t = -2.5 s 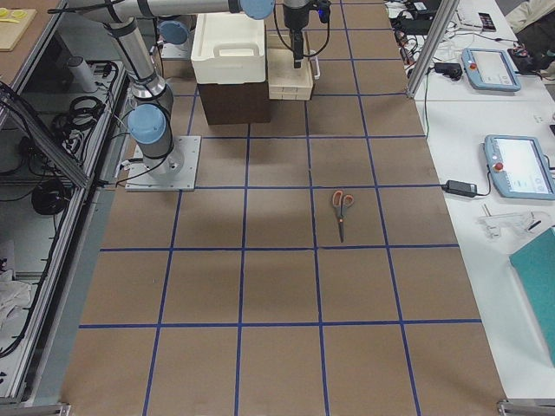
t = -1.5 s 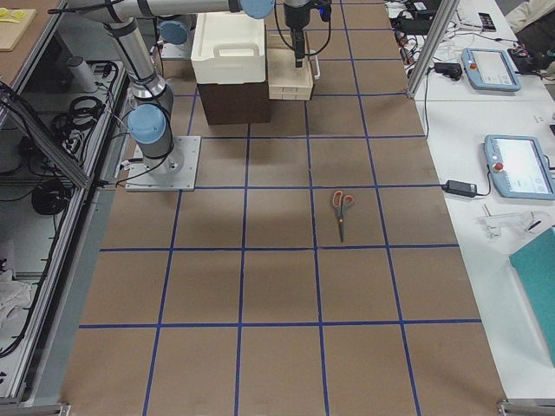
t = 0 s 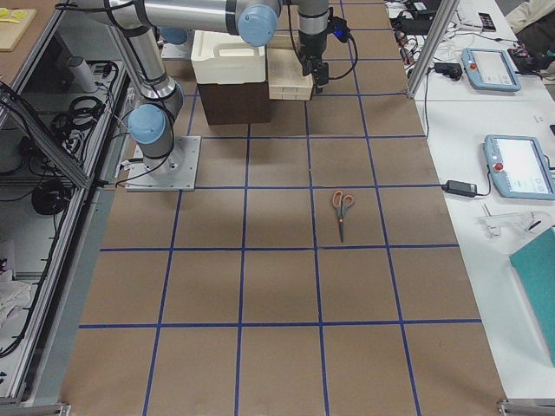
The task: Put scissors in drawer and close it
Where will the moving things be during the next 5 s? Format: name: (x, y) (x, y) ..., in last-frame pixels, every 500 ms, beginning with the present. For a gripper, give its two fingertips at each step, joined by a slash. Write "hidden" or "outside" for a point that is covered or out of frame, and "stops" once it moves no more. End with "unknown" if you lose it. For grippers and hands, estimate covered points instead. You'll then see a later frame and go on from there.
right gripper: (320, 91)/(306, 75) (331, 126)/(311, 112) (342, 160)/(316, 148) (349, 179)/(320, 170) (354, 194)/(325, 189) (356, 203)/(329, 201) (355, 208)/(328, 209) (353, 213)/(328, 214) (351, 214)/(329, 216) (350, 213)/(335, 214) (350, 211)/(341, 213)

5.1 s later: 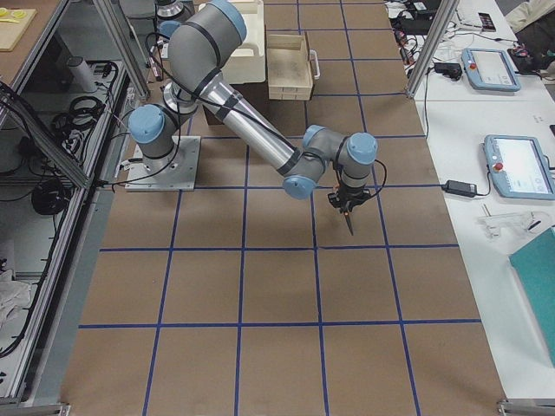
orange-handled scissors: (346, 206) (336, 161) (325, 116) (315, 71) (306, 65) (298, 60) (293, 59) (293, 62) stops
right gripper: (349, 211)/(342, 212) (339, 165)/(332, 167) (328, 120)/(322, 121) (318, 75)/(312, 75) (309, 68)/(303, 68) (301, 62)/(294, 63) (300, 58)/(290, 58) (307, 58)/(292, 54) (314, 57)/(294, 50) (316, 62)/(302, 52) (315, 69)/(312, 57)

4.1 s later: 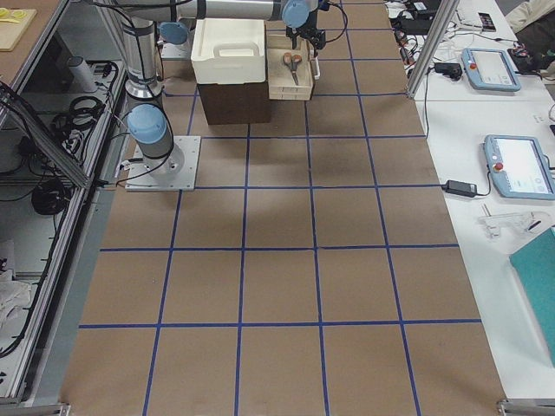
orange-handled scissors: (293, 67) (293, 67) (293, 67) (293, 67) (293, 67) (293, 67) (293, 67) (289, 67) (279, 67) (268, 67) hidden
wooden drawer with white handle: (290, 68) (290, 68) (290, 68) (290, 68) (290, 68) (290, 68) (290, 68) (286, 67) (275, 67) (265, 67) (256, 67)
right gripper: (316, 56)/(294, 49) (316, 64)/(305, 54) (315, 69)/(312, 57) (313, 67)/(310, 55) stops
left gripper: outside outside outside outside (337, 44)/(336, 36) (333, 56)/(332, 48) (329, 70)/(328, 61) (321, 77)/(321, 67) (310, 73)/(309, 65) (298, 70)/(298, 62) (288, 70)/(288, 62)

